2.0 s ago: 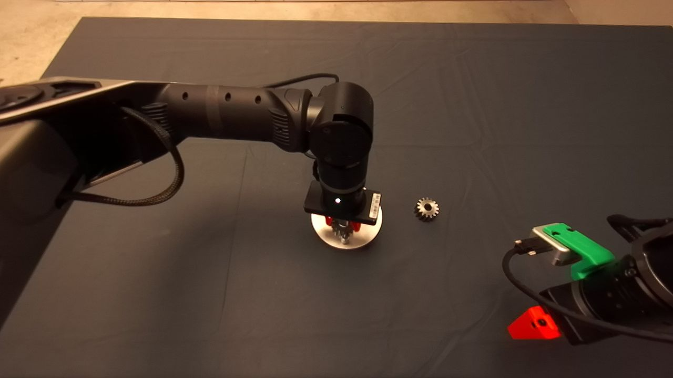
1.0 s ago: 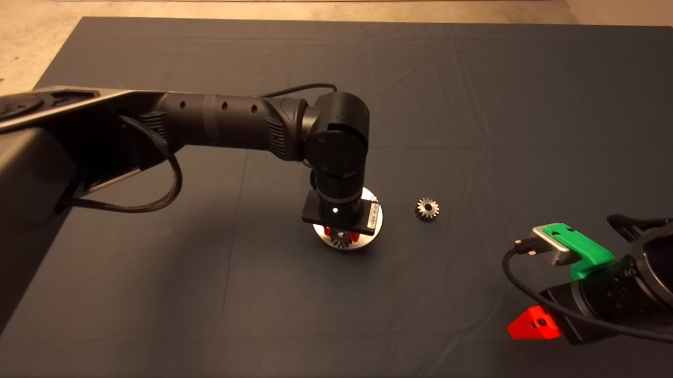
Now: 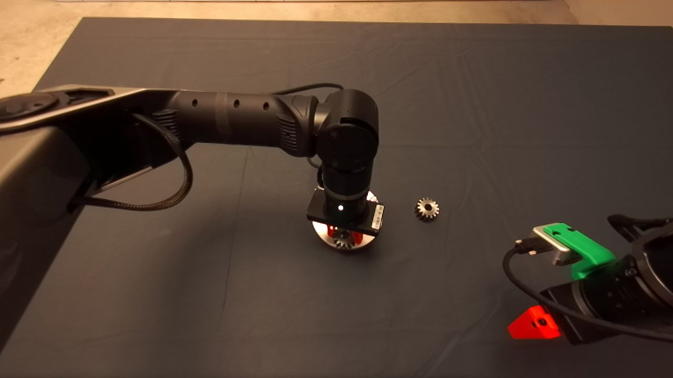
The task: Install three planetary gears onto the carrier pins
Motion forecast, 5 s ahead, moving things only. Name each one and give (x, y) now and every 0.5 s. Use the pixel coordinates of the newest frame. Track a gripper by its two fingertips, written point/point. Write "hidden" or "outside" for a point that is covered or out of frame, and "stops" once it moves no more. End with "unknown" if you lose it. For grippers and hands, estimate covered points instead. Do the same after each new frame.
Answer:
robot's left gripper: (341, 234)/(353, 237) (340, 232)/(353, 235) (341, 229)/(352, 232) (341, 229)/(352, 232) (339, 229)/(354, 232) (337, 228)/(356, 232) (331, 221)/(356, 226) (327, 218)/(358, 224) (317, 191)/(353, 197) (276, 206)/(321, 211) (237, 225)/(290, 222)
robot's right gripper: (516, 331)/(573, 314) (516, 331)/(573, 314) (516, 331)/(573, 314) (516, 331)/(573, 314) (516, 331)/(573, 314) (516, 331)/(573, 314) (516, 331)/(573, 314) (516, 331)/(573, 314) (516, 331)/(573, 314) (503, 305)/(559, 292) (484, 244)/(529, 234)

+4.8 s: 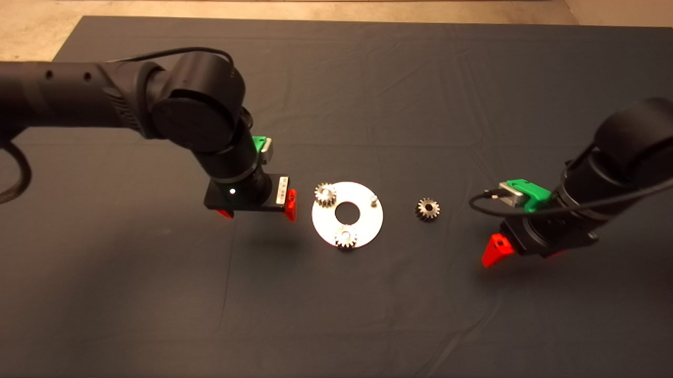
robot's left gripper: (239, 217)/(290, 215) (233, 234)/(289, 229) (234, 257)/(292, 252) (234, 270)/(293, 264) (233, 275)/(293, 269) (233, 276)/(293, 270) (233, 276)/(293, 270) (233, 276)/(293, 270) (232, 275)/(292, 271) (233, 278)/(292, 274) (233, 283)/(293, 279)
robot's right gripper: (489, 262)/(538, 253) (466, 240)/(508, 227) (444, 234)/(483, 219) (424, 215)/(461, 200) (410, 210)/(446, 194) (404, 211)/(439, 195) (404, 212)/(437, 196) (408, 217)/(436, 203) (419, 224)/(444, 211) (421, 225)/(442, 213) (414, 228)/(432, 217)

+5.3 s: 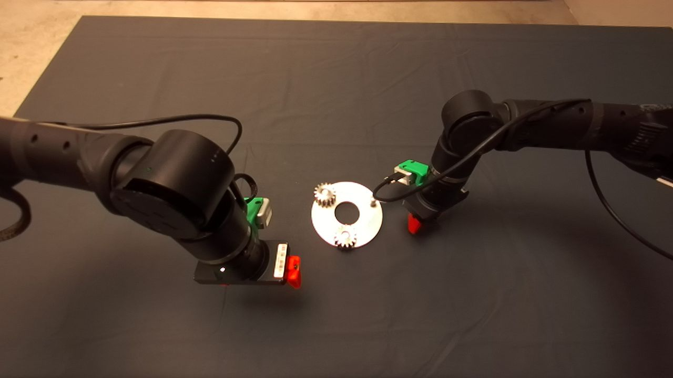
small silver gear: (427, 209) (427, 209) (427, 208) (425, 206) (425, 206) (427, 207) (426, 199) (423, 190) (412, 187) (400, 186) (388, 184)
robot's left gripper: (234, 284)/(294, 280) (234, 296)/(295, 294) (233, 301)/(295, 300) (234, 304)/(295, 303) (233, 306)/(295, 305) (233, 309)/(295, 309) (231, 317)/(295, 316) (230, 329)/(295, 328) (229, 337)/(295, 337) (229, 341)/(295, 340) (229, 347)/(295, 347)
robot's right gripper: (413, 228)/(432, 217) (415, 221)/(433, 209) (415, 216)/(430, 205) (415, 207)/(428, 198) (415, 207)/(428, 198) (418, 207)/(430, 198) (420, 207)/(431, 199) (415, 195)/(427, 186) (399, 171)/(412, 163) (387, 176)/(400, 168) (377, 183)/(390, 175)

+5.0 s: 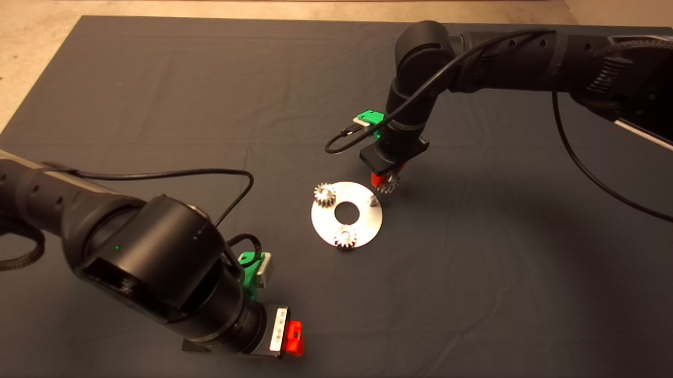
small silver gear: (388, 184) (378, 187) (377, 190) (376, 195) (375, 200) (373, 200) (369, 200) (368, 198) (369, 196) stops
robot's right gripper: (377, 183)/(390, 175) (368, 187)/(381, 179) (367, 188)/(380, 180) (366, 198)/(378, 190) (366, 200)/(378, 192) (365, 199)/(377, 191) (361, 198)/(373, 189) (360, 196)/(371, 188) (360, 193)/(371, 185) stops

